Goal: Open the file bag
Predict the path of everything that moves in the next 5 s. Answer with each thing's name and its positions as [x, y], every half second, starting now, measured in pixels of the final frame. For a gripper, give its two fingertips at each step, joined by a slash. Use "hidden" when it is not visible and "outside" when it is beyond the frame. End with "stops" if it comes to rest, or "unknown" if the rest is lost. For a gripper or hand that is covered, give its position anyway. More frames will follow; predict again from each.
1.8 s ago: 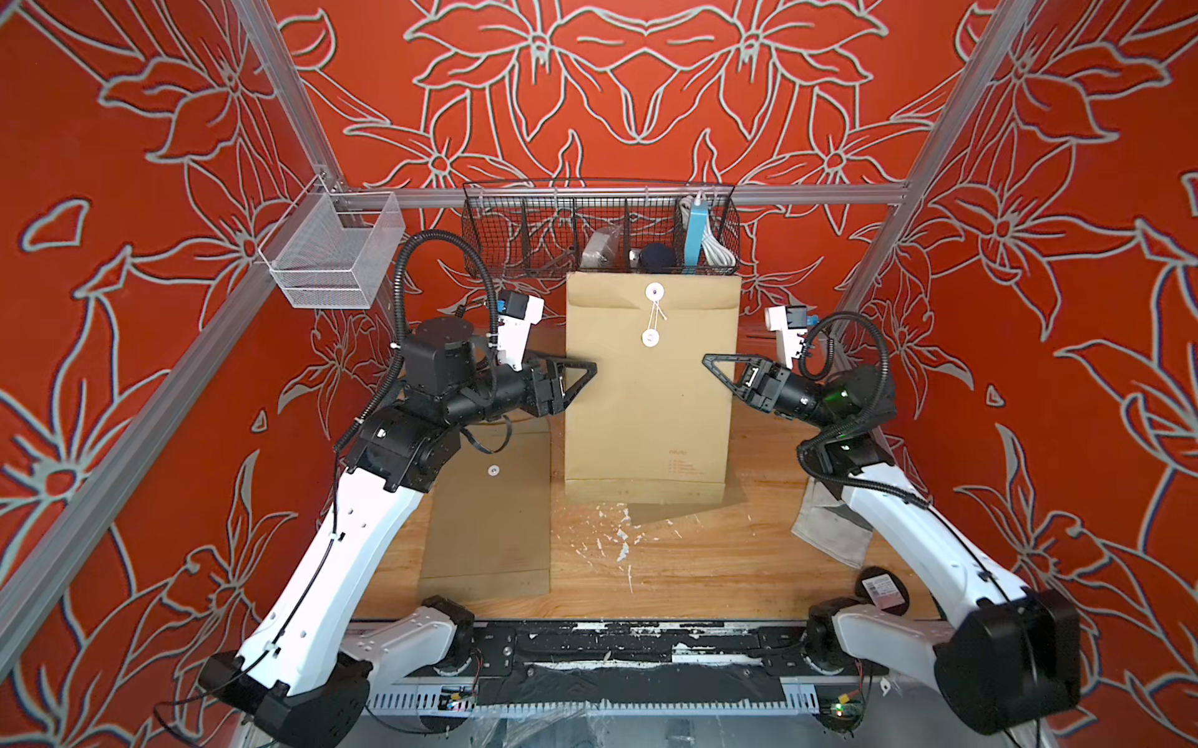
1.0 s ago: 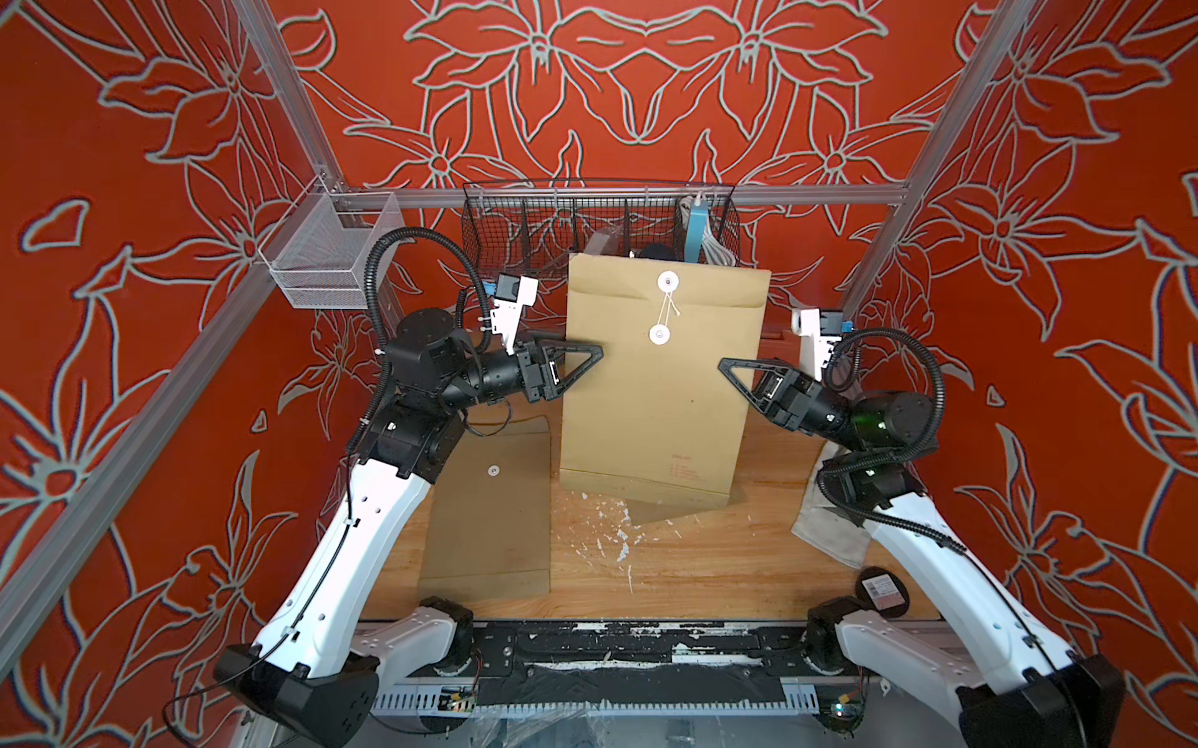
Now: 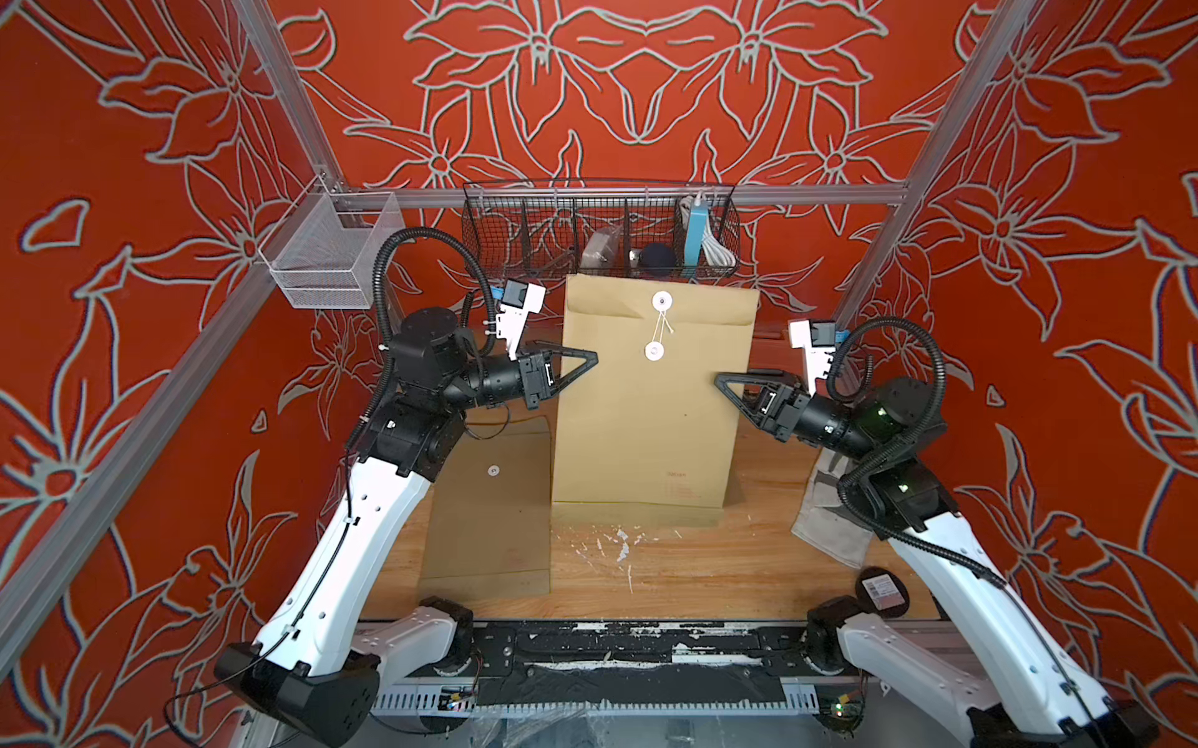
brown paper file bag with string closure: [651, 393] [618, 402] [610, 419] [612, 420] [614, 421] [613, 421] [612, 421] [612, 421] [612, 424] [608, 432] [605, 449]
robot's left gripper: [594, 357]/[595, 358] [605, 379]/[606, 380] [610, 394]/[612, 395] [617, 397]/[618, 398] [618, 397]/[620, 399] [620, 398]/[621, 400] [620, 399]/[621, 400] [619, 402]/[620, 403] [617, 401]/[619, 403] [616, 408]/[618, 409] [618, 429]/[620, 431]
robot's right gripper: [717, 377]/[718, 372] [728, 390]/[751, 375] [707, 377]/[712, 374] [678, 384]/[682, 382] [669, 381]/[673, 380] [666, 375]/[668, 375] [665, 374]/[666, 374] [666, 380]/[667, 380] [668, 388]/[669, 387] stops

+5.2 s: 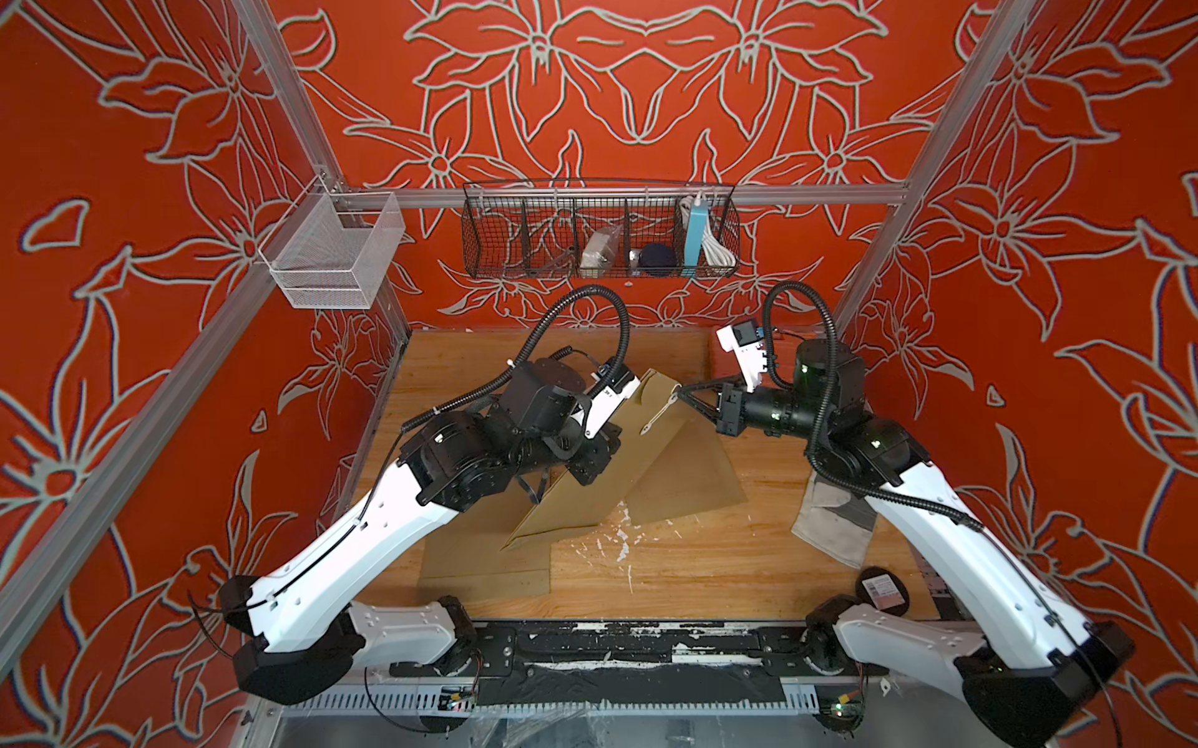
brown paper file bag with string closure: [605, 456] [607, 458] [609, 458] [621, 467] [636, 463] [636, 437] stops
robot's left gripper: [618, 431]/[619, 432] [616, 432]/[618, 433] [614, 433]/[615, 434] [619, 438]/[620, 439] [621, 430]/[623, 431] [620, 406]/[621, 406] stops
robot's right gripper: [678, 392]/[679, 392] [693, 389]/[694, 388] [696, 393]/[697, 393] [696, 398]/[697, 397] [699, 392]/[700, 392] [694, 371]/[696, 371] [679, 380]/[679, 380] [670, 385]/[670, 384] [662, 391]/[663, 391] [655, 399]/[655, 398] [648, 399]/[648, 399]

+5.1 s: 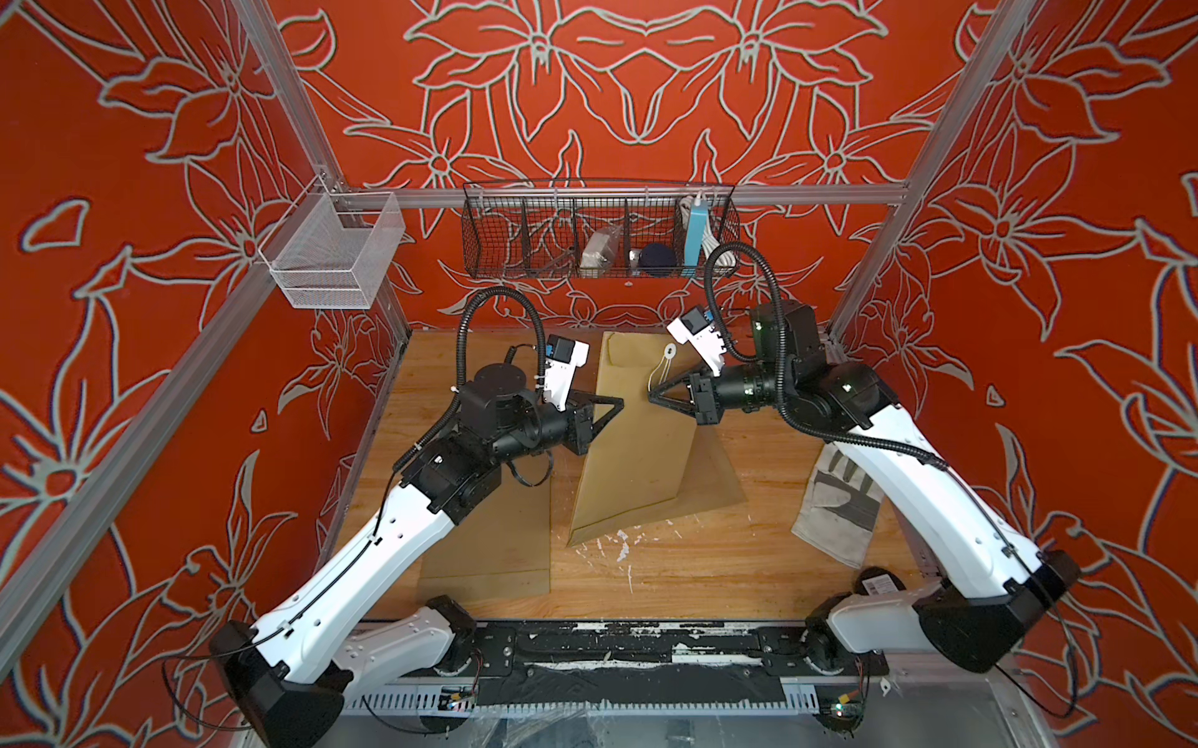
brown paper file bag with string closure: [638, 432] [625, 453] [622, 458] [623, 464] [623, 465] [626, 453] [632, 432] [642, 417] [641, 405] stops
robot's left gripper: [621, 403]/[622, 404] [613, 421]/[614, 422] [611, 426]/[612, 427] [613, 433]/[614, 434] [608, 437]/[609, 438] [605, 432]/[606, 433] [610, 398]/[611, 399] [615, 385]/[616, 385] [611, 377]/[612, 377] [607, 369]/[608, 369] [607, 369]/[608, 369]
robot's right gripper: [649, 397]/[649, 396] [666, 378]/[667, 377] [677, 365]/[677, 365] [691, 354]/[692, 353] [711, 357]/[712, 356] [709, 377]/[710, 377] [706, 393]/[707, 392] [704, 406]/[705, 406] [709, 411]/[710, 410] [706, 425]/[708, 424] [697, 442]/[698, 442]

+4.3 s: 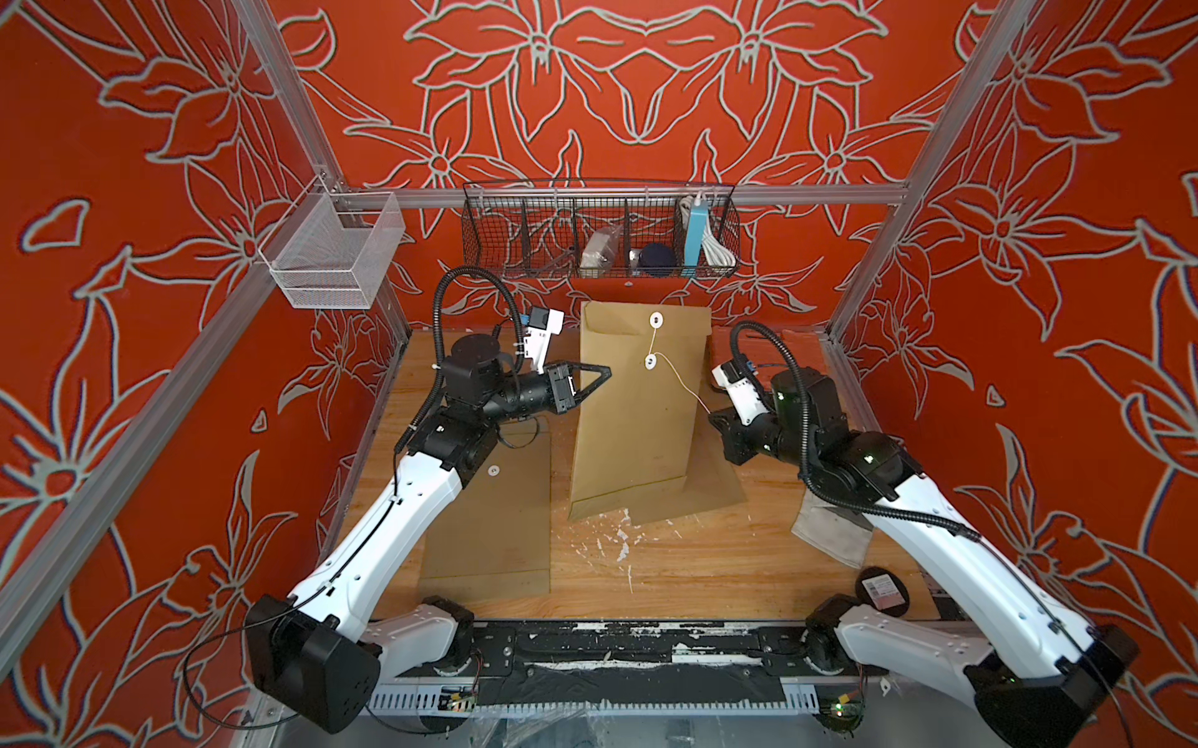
brown paper file bag with string closure: [638, 402] [636, 403] [634, 403] [632, 403] [630, 399] [628, 394] [623, 389] [617, 382] [606, 383] [592, 403] [590, 428]
robot's left gripper: [609, 373]/[609, 373] [607, 369]/[608, 369] [607, 368]/[607, 368] [612, 389]/[613, 389] [627, 385]/[628, 386] [622, 369]/[624, 369] [617, 358]/[619, 358] [608, 350]/[609, 350] [603, 350]/[605, 350] [570, 372]/[571, 372] [575, 404]/[577, 405]
robot's right gripper: [709, 418]/[710, 417] [702, 435]/[703, 435] [690, 451]/[691, 450] [685, 444]/[686, 443] [687, 420]/[688, 420] [660, 431]/[661, 430] [644, 427]/[645, 426] [626, 444]/[626, 443] [635, 439]/[636, 438] [697, 390]/[698, 389] [728, 355]/[729, 355]

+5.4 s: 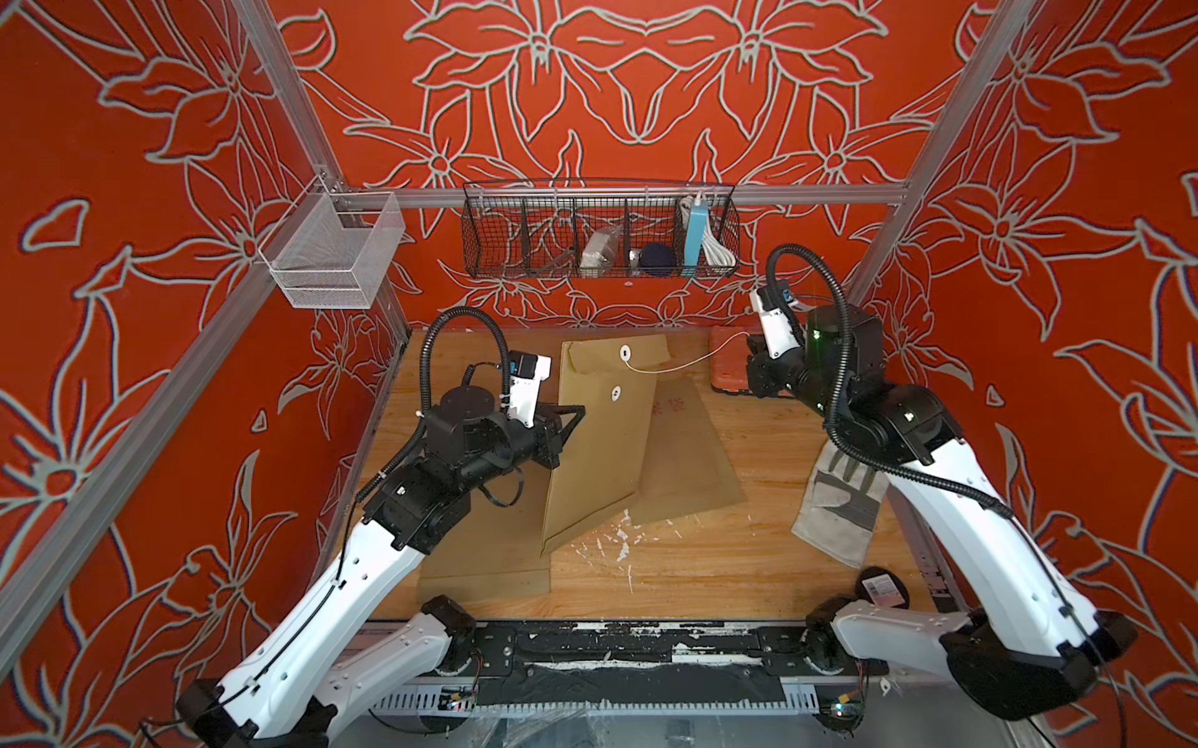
brown paper file bag with string closure: [601, 439] [615, 457] [622, 465] [623, 452] [620, 411] [619, 372] [627, 374] [628, 379] stops
robot's left gripper: [582, 410]/[584, 410] [598, 426]/[599, 426] [606, 435]/[607, 436] [603, 428]/[604, 428] [586, 401]/[587, 401] [579, 345]/[580, 345] [585, 351]/[585, 351] [583, 356]/[583, 357] [582, 362]/[582, 363] stops
robot's right gripper: [749, 340]/[750, 339] [745, 315]/[747, 315] [709, 305]/[710, 305] [698, 324]/[725, 319] [716, 347]/[744, 360] [765, 318]/[781, 324] [727, 323]/[735, 313] [716, 323]/[724, 312] [721, 305]/[727, 292] [726, 293]/[727, 273] [715, 286]/[712, 272]

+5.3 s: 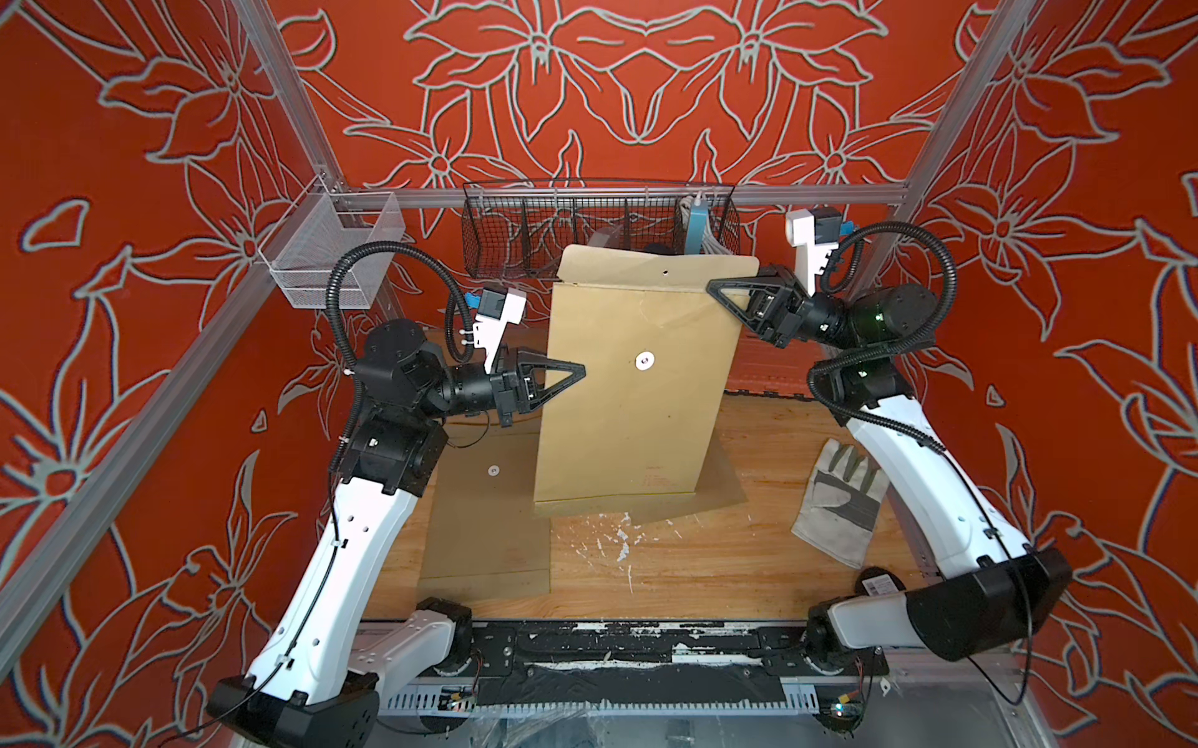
brown paper file bag with string closure: [633, 385] [635, 385] [681, 389] [653, 415] [615, 460] [576, 508] [561, 501] stops
robot's left gripper: [583, 370]/[583, 370] [577, 362]/[582, 372] [519, 419]/[550, 415] [482, 489]/[486, 485] [472, 512]/[473, 511] [470, 518]/[471, 516] [467, 516]/[468, 514] [460, 511]/[461, 510] [460, 489]/[470, 476] [547, 464]/[561, 460] [633, 454]/[646, 455]
robot's right gripper: [710, 284]/[708, 280] [705, 289]/[705, 288] [717, 328]/[717, 328] [680, 350]/[681, 350] [596, 387]/[596, 386] [594, 418]/[595, 418] [582, 407]/[583, 407] [586, 412]/[586, 412] [584, 414]/[601, 413] [632, 408]/[671, 406] [690, 424]/[722, 428]

